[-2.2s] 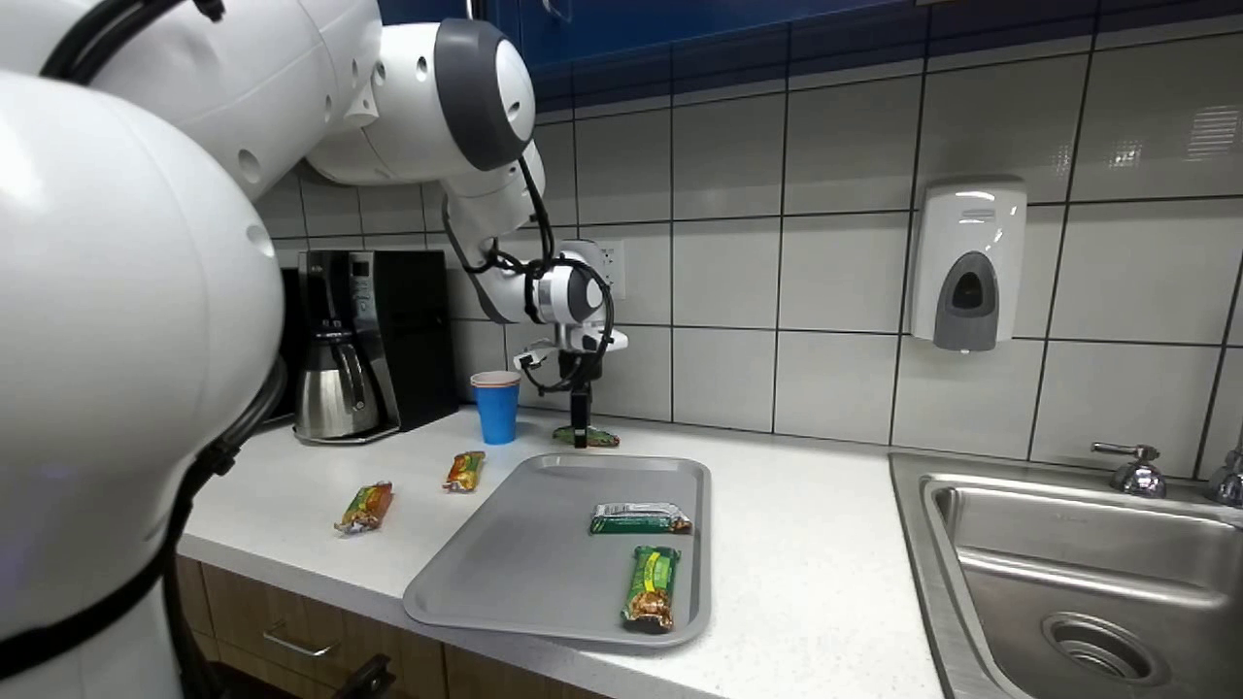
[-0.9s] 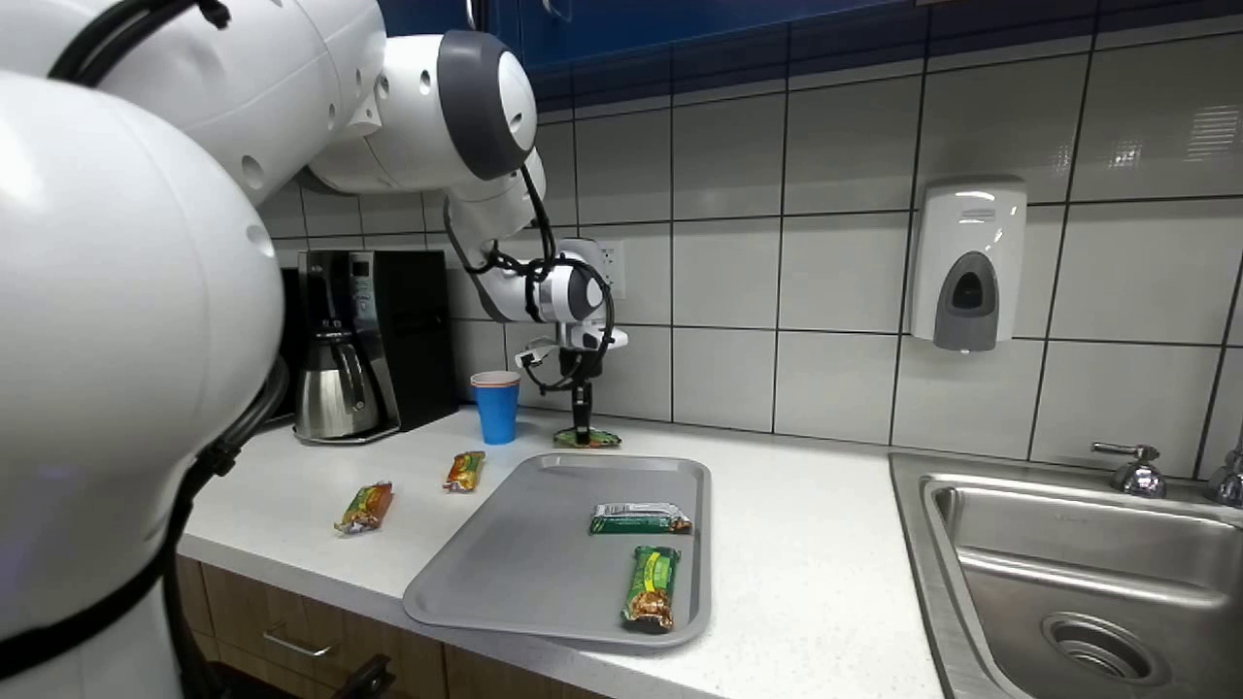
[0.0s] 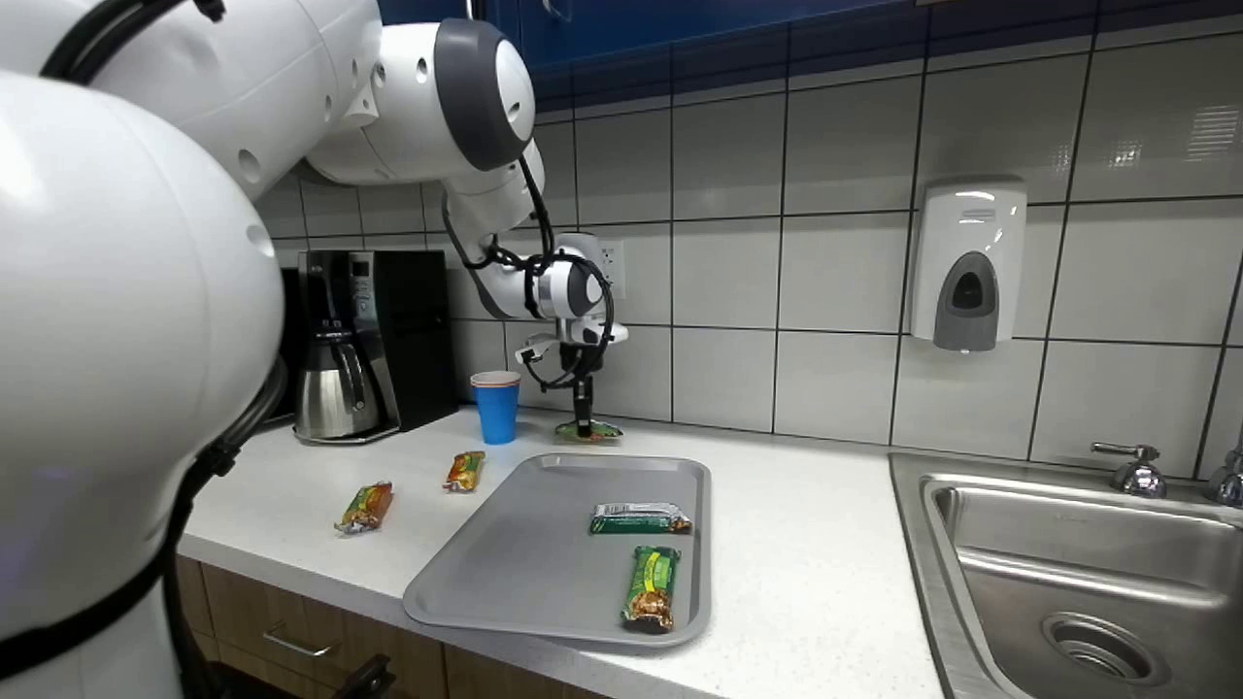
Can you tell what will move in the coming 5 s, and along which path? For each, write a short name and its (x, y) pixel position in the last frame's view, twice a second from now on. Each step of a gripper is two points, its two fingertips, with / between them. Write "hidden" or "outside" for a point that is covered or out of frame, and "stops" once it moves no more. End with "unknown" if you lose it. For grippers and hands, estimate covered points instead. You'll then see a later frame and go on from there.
green granola bar: (588, 429) (582, 427) (576, 425) (569, 426) (566, 439) (573, 453) (577, 470) stops
gripper: (586, 436)/(586, 432) (580, 432)/(580, 429) (573, 431)/(573, 427) (567, 431)/(567, 427) (562, 445)/(562, 441) (570, 461)/(570, 457) (573, 475)/(574, 471) (576, 479)/(577, 467) (567, 460)/(567, 441) (555, 449)/(553, 430) (555, 451)/(553, 431)

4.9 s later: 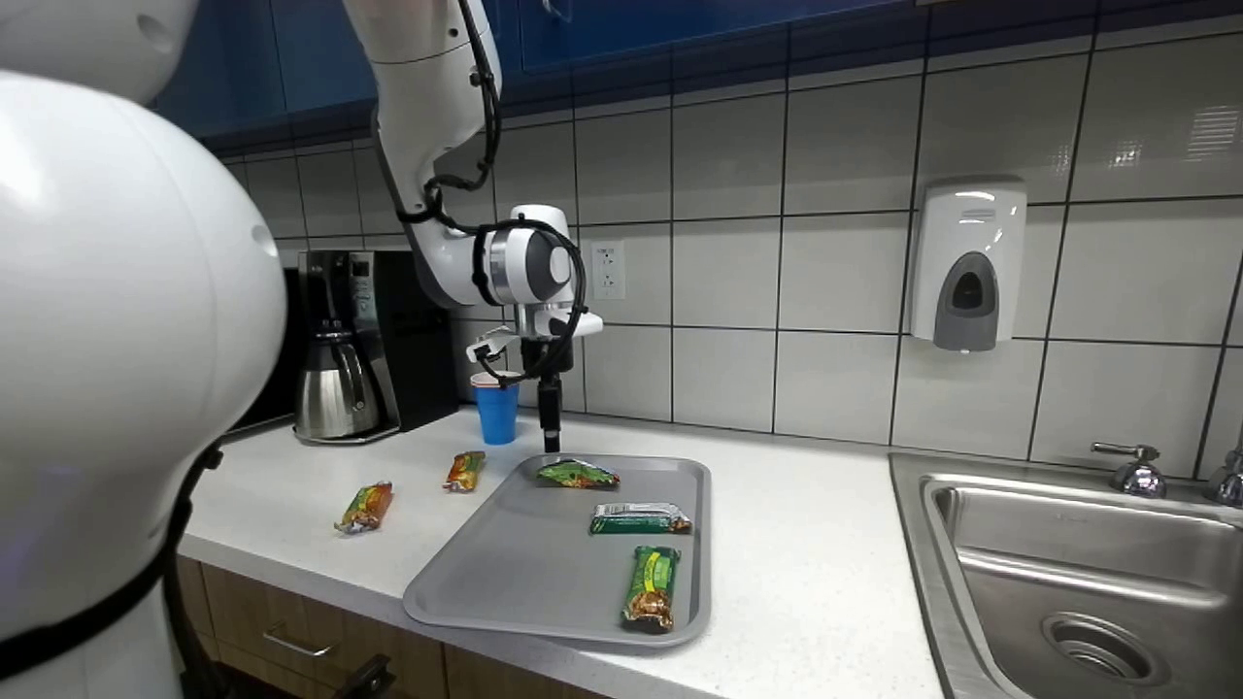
gripper: (555, 451)/(553, 431) (555, 451)/(553, 432) (531, 451)/(530, 432) (531, 447)/(526, 428) (530, 447)/(516, 431) (520, 451)/(497, 437) (511, 449)/(477, 438) (498, 447)/(454, 440) (501, 449)/(451, 446) (499, 451)/(445, 450) (491, 456)/(437, 456)

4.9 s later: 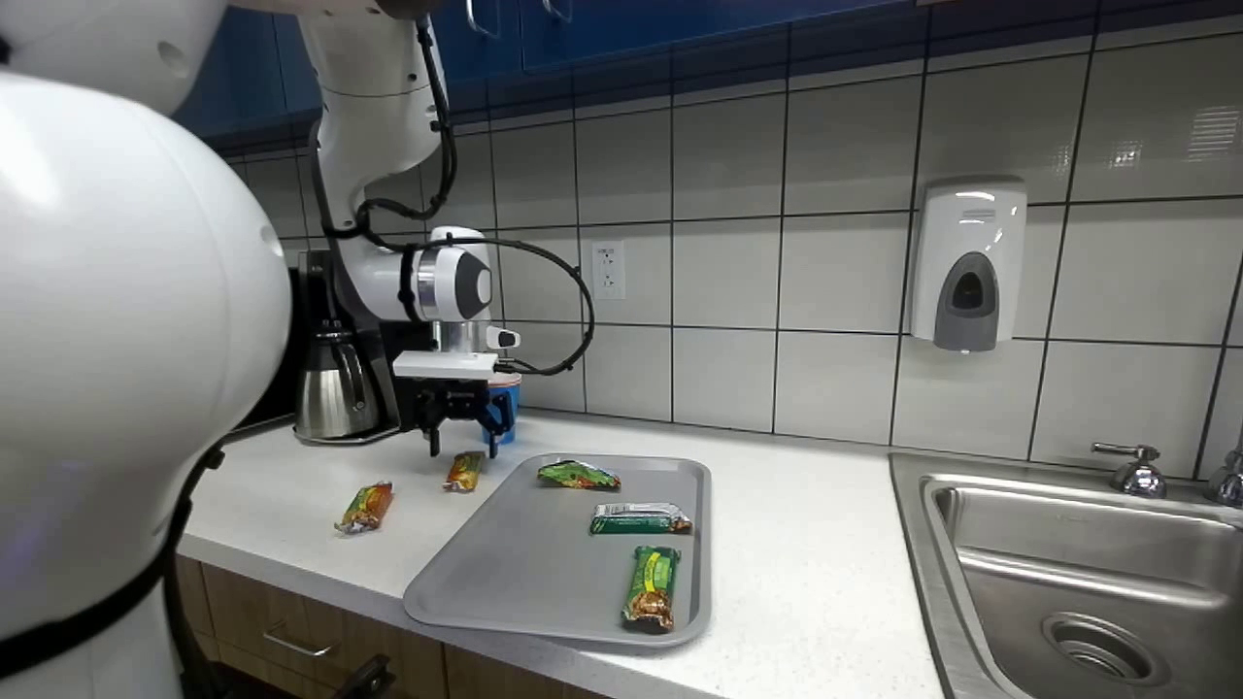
gripper: (492, 455)/(438, 454) (488, 464)/(434, 463) (488, 465)/(433, 464) (488, 467)/(433, 467) (488, 468)/(433, 468) (487, 470)/(434, 470) (474, 476)/(448, 476) (475, 469)/(449, 469) (471, 460)/(444, 461) (483, 464)/(456, 464) (508, 468)/(481, 468)

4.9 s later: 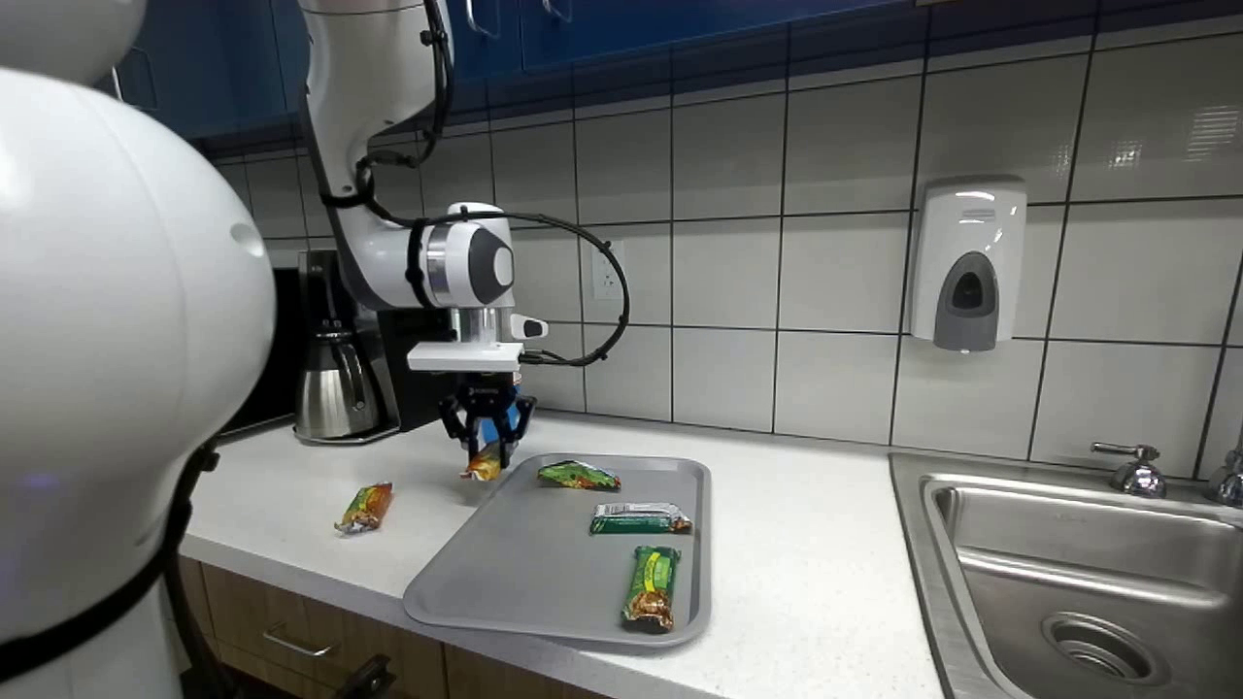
yellow granola bar: (486, 462) (491, 475) (507, 485) (523, 493) (524, 510) stops
gripper: (504, 465)/(476, 465) (508, 478)/(481, 478) (524, 489)/(495, 488) (543, 496)/(514, 496) (542, 517)/(512, 517) (555, 509)/(501, 510) (545, 468)/(482, 472) (511, 453)/(447, 458) (475, 452)/(409, 459) (444, 461)/(376, 467) (417, 473)/(347, 480)

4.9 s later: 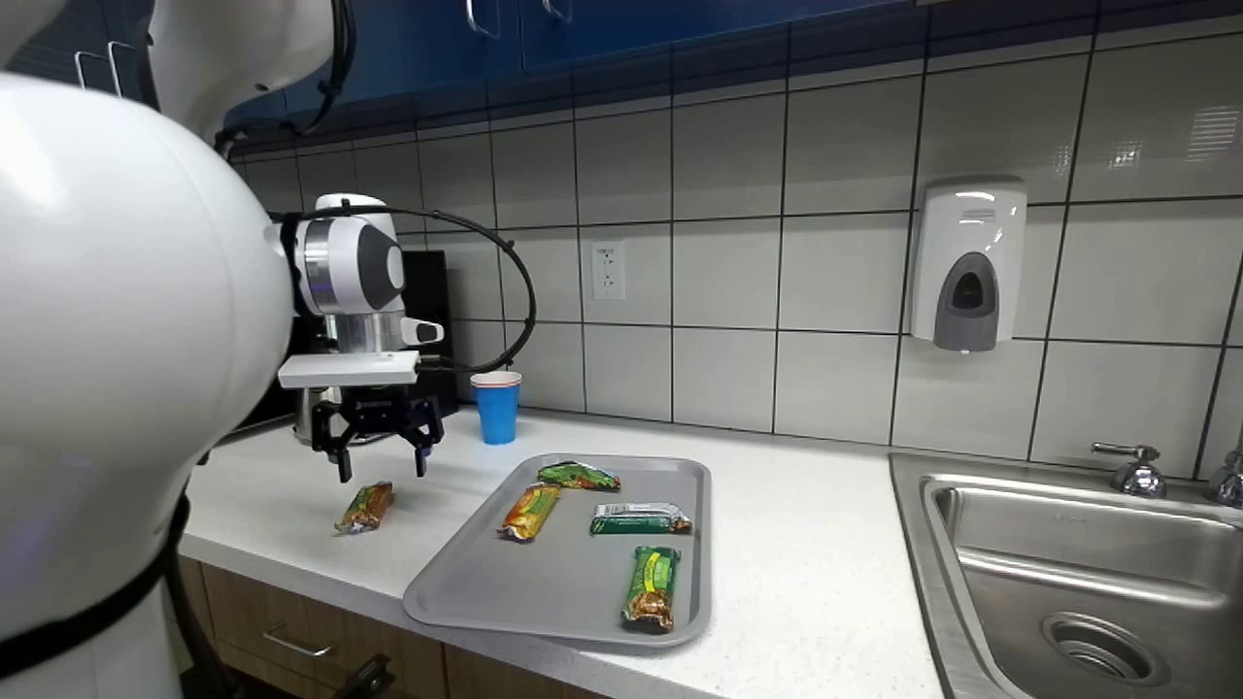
orange granola bar: (365, 507) (365, 507) (365, 507) (365, 507) (365, 507) (365, 507) (365, 502) (365, 495) (365, 490) (379, 489) (415, 497)
gripper: (420, 471)/(350, 478) (403, 487)/(331, 495) (395, 493)/(324, 500) (397, 497)/(329, 503) (401, 498)/(333, 504) (395, 501)/(341, 506) (384, 506)/(353, 509) (385, 498)/(355, 501) (385, 487)/(355, 489) (395, 488)/(365, 489) (436, 497)/(407, 497)

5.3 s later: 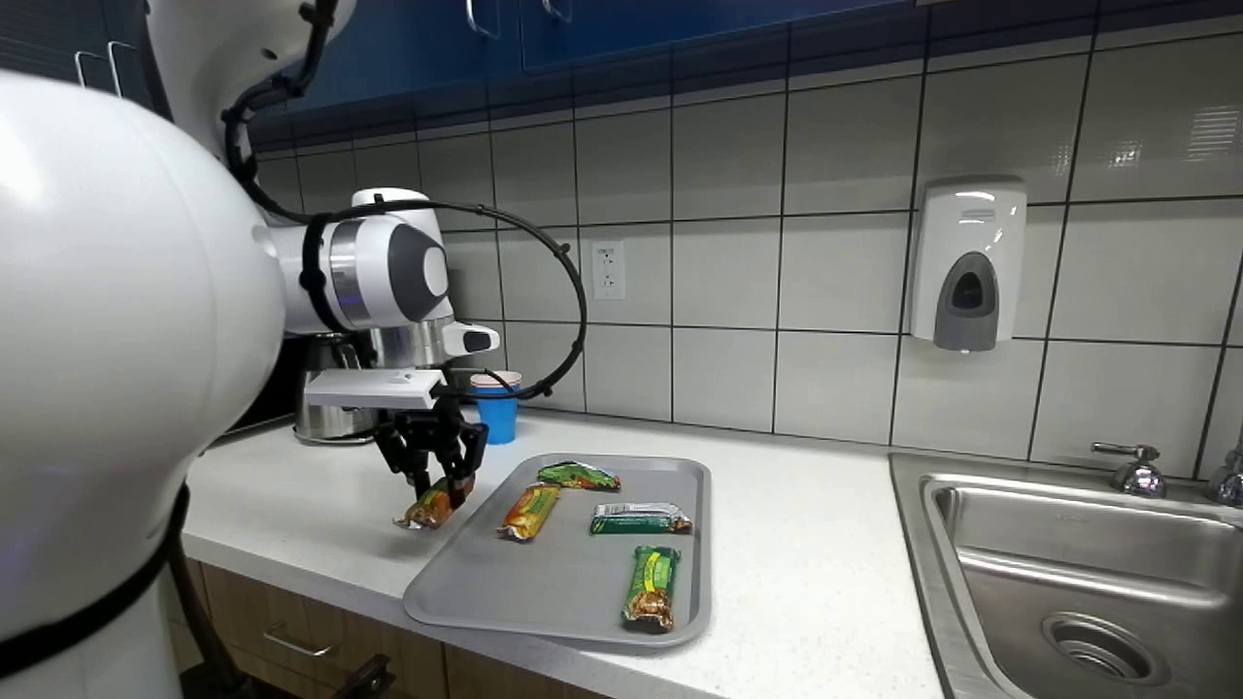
orange granola bar: (437, 503) (458, 502) (489, 493) (502, 500) (514, 516) (527, 532) (534, 546) (534, 556) (534, 567) stops
gripper: (456, 502)/(426, 501) (477, 502)/(447, 500) (511, 494)/(482, 491) (517, 499)/(491, 494) (529, 506)/(504, 499) (544, 531)/(519, 523) (550, 559)/(524, 551) (552, 570)/(527, 560) (565, 566)/(512, 547) (564, 547)/(507, 530) (554, 500)/(497, 487)

